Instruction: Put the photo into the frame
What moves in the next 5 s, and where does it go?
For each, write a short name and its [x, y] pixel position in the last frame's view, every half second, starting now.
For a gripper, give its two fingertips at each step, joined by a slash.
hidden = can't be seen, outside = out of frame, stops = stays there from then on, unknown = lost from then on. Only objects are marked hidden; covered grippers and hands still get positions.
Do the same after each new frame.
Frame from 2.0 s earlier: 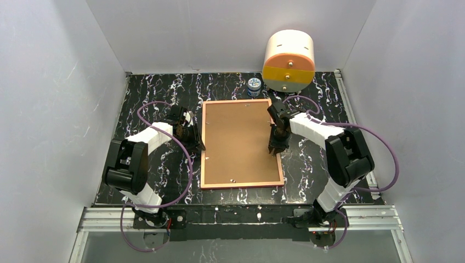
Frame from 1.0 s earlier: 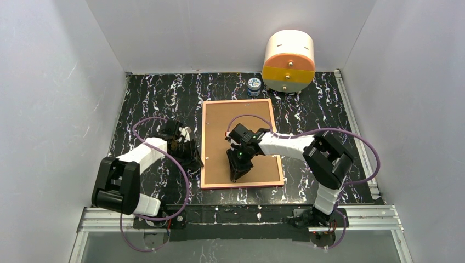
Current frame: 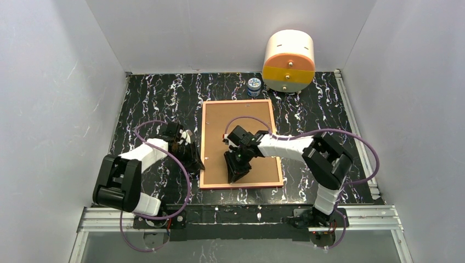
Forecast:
robot's left gripper: [197, 171]/[204, 168] [194, 148]/[207, 143] [198, 142]/[207, 139] [201, 142]/[205, 141] [201, 142]/[204, 141] [201, 142]/[204, 141] [202, 142]/[205, 141] [197, 134]/[202, 132] [182, 130]/[191, 126] [176, 151]/[186, 144] [176, 158]/[186, 151]
robot's right gripper: [229, 181]/[233, 180] [250, 121]/[258, 123] [249, 109]/[254, 111] [246, 106]/[250, 109] [246, 101]/[249, 104] [243, 101]/[246, 103] [241, 100]/[245, 102] [245, 97]/[251, 100] [214, 120]/[223, 121] [200, 147]/[209, 145] [203, 147]/[206, 146]

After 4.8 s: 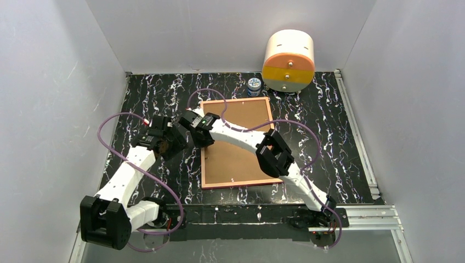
pink picture frame with photo: [240, 142] [242, 142] [245, 139] [246, 137] [243, 133] [232, 122] [221, 117] [209, 111] [214, 115] [222, 123] [227, 127]
robot's left gripper: [175, 154]/[186, 146] [186, 163]/[196, 155] [205, 167]/[213, 158] [215, 159]/[218, 154] [216, 151]/[217, 149] [205, 124]/[209, 123] [195, 106]/[199, 106] [190, 96]/[195, 97] [199, 100]/[203, 102] [207, 105]/[211, 108] [211, 112]/[214, 115]
robot's right gripper: [202, 147]/[207, 145] [206, 149]/[209, 148] [210, 144]/[213, 144] [208, 141]/[210, 141] [205, 133]/[213, 134] [220, 92]/[234, 98] [225, 84]/[239, 92] [225, 74]/[240, 87] [225, 75]/[240, 89] [228, 82]/[243, 95] [233, 89]/[246, 100]

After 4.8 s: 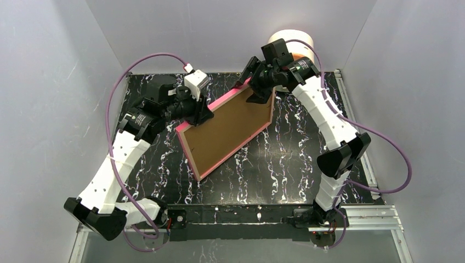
pink picture frame with photo: [227, 126] [229, 130] [232, 136] [238, 144] [244, 149] [240, 157] [235, 155] [231, 151] [229, 149] [228, 148] [229, 145]
robot's left gripper: [210, 111]/[214, 113] [211, 114]/[214, 117] [215, 104]/[228, 118] [212, 98]/[229, 104] [214, 103]/[232, 104] [212, 118]/[231, 119] [181, 134]/[198, 129] [188, 143]/[202, 136] [188, 145]/[201, 138] [192, 146]/[196, 144] [191, 146]/[195, 145]
robot's right gripper: [233, 88]/[247, 100] [234, 92]/[243, 101] [240, 99]/[247, 106] [259, 116]/[265, 122] [269, 138]/[274, 143] [268, 154]/[271, 158] [267, 150]/[270, 153] [262, 139]/[267, 144] [267, 136]/[276, 143] [263, 139]/[268, 143] [260, 127]/[264, 130]

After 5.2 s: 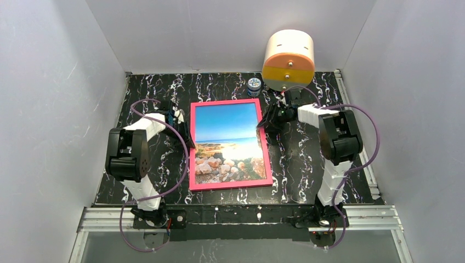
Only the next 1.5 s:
robot's left gripper: [189, 149]/[194, 147] [173, 131]/[185, 127] [149, 124]/[170, 114] [114, 143]/[136, 125]
robot's right gripper: [258, 126]/[265, 131] [277, 112]/[289, 119] [317, 110]/[336, 123] [338, 113]/[357, 130]

